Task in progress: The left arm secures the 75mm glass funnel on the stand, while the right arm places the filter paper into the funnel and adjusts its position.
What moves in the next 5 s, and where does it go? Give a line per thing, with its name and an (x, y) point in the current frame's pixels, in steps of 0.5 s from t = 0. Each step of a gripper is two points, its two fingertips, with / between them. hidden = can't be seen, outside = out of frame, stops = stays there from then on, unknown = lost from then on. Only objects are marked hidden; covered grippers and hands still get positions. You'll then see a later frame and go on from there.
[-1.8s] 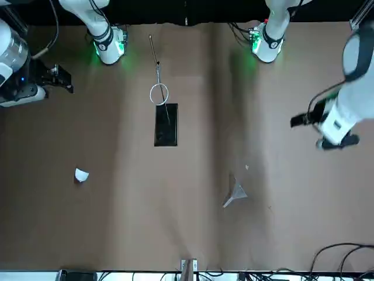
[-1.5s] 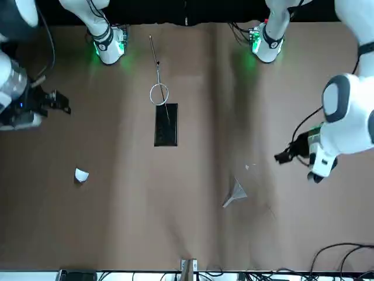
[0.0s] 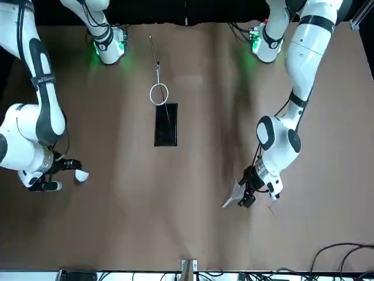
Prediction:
clear glass funnel: (237, 193) (237, 194) (236, 194) (235, 194) (235, 195) (238, 185) (240, 167) (237, 153) (231, 143) stops
white folded filter paper: (81, 175) (82, 176) (82, 176) (82, 176) (82, 176) (82, 176) (82, 176) (82, 175) (84, 166) (86, 148) (89, 130)
left gripper: (80, 169)/(80, 163) (81, 176)/(80, 171) (82, 176)/(81, 171) (82, 175)/(81, 171) (81, 174)/(80, 170) (79, 175)/(79, 171) (79, 175)/(79, 171) (80, 173)/(80, 169) (82, 165)/(82, 161) (84, 147)/(84, 144) (86, 130)/(86, 127)
right gripper: (240, 204)/(240, 184) (239, 204)/(241, 186) (239, 202)/(241, 189) (240, 200)/(241, 193) (241, 199)/(241, 196) (245, 190)/(244, 187) (247, 173)/(245, 170) (240, 159)/(239, 155) (234, 147)/(233, 143) (232, 145)/(231, 141) (231, 142)/(229, 138)

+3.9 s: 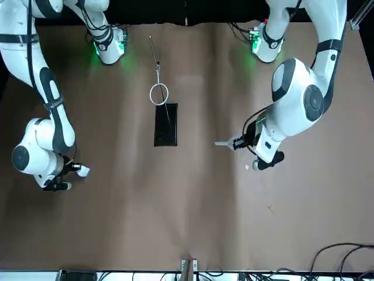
clear glass funnel: (231, 143) (230, 144) (229, 145) (228, 145) (223, 144) (204, 127) (181, 101) (159, 80) (154, 77) (153, 79) (155, 84)
white folded filter paper: (83, 171) (85, 153) (88, 135) (90, 119) (89, 113) (84, 111) (79, 102) (80, 94) (85, 87) (91, 80) (99, 75)
left gripper: (81, 169)/(81, 166) (84, 152)/(83, 149) (86, 135)/(85, 131) (88, 120)/(87, 116) (87, 113)/(87, 110) (82, 111)/(81, 107) (78, 102)/(77, 98) (78, 94)/(77, 90) (83, 87)/(82, 83) (89, 80)/(88, 76) (97, 74)/(97, 70)
right gripper: (234, 148)/(233, 144) (233, 145)/(231, 142) (231, 143)/(229, 139) (229, 140)/(227, 136) (223, 135)/(221, 132) (204, 114)/(201, 112) (183, 88)/(179, 87) (164, 71)/(160, 69) (159, 69)/(156, 67) (159, 71)/(156, 69) (161, 76)/(157, 74)

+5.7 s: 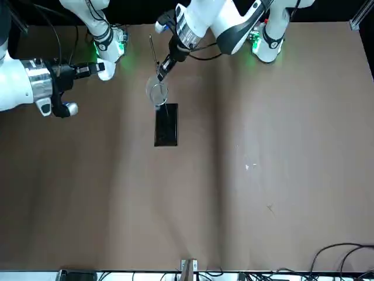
white folded filter paper: (106, 69) (117, 71) (131, 76) (146, 84) (155, 90) (156, 92) stops
left gripper: (105, 68)/(104, 64) (116, 70)/(115, 65) (129, 76)/(128, 71) (144, 83)/(143, 79) (152, 89)/(151, 85) (153, 90)/(152, 85) (153, 91)/(151, 86) (144, 96)/(143, 90) (114, 107)/(113, 102) (84, 118)/(84, 113) (60, 119)/(60, 115)
right gripper: (162, 81)/(158, 78) (166, 90)/(163, 87) (182, 106)/(178, 104) (223, 126)/(218, 124) (269, 132)/(264, 128) (284, 131)/(278, 125) (277, 128)/(272, 123) (284, 128)/(282, 124) (290, 123)/(288, 118) (295, 118)/(293, 112) (299, 114)/(298, 108)

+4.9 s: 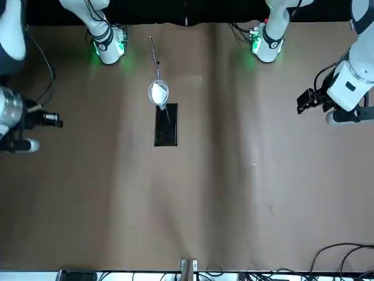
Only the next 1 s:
left gripper: (62, 126)/(62, 122) (56, 102)/(56, 96) (61, 97)/(61, 91)

